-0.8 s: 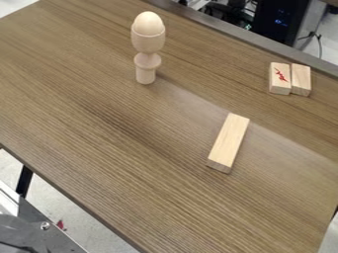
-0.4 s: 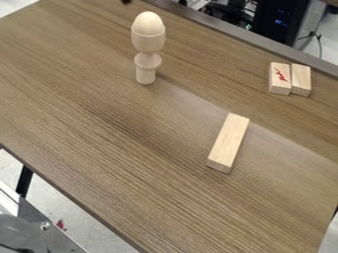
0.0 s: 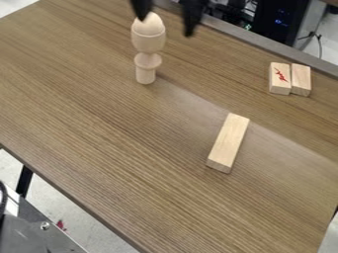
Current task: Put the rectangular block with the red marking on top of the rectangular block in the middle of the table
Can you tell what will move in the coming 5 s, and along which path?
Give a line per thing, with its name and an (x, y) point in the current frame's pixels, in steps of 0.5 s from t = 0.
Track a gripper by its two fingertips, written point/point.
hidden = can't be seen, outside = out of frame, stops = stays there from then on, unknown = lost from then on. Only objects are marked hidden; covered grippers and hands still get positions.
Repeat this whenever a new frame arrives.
wooden block with red marking: (280, 78) (280, 78) (280, 78) (280, 78) (280, 78) (280, 78) (280, 78) (277, 79) (255, 86) (233, 77) (213, 90)
black robot gripper: (142, 20)/(187, 36) (190, 51)/(234, 64) (227, 72)/(269, 82) (245, 78)/(286, 85) (252, 84)/(292, 90) (256, 89)/(294, 95) (260, 85)/(298, 92) (263, 86)/(289, 91) (240, 92)/(265, 98) (218, 84)/(245, 90) (198, 97)/(226, 104)

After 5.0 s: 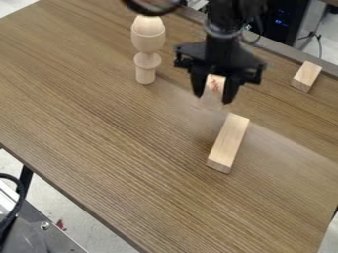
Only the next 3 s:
wooden block with red marking: (213, 90) (214, 115) (220, 128) (222, 136) (223, 142) (224, 145) (229, 142)
black robot gripper: (198, 97)/(226, 104) (198, 122)/(225, 130) (203, 133)/(231, 143) (206, 140)/(234, 152) (206, 145)/(234, 157) (208, 149)/(235, 161) (213, 146)/(240, 157)

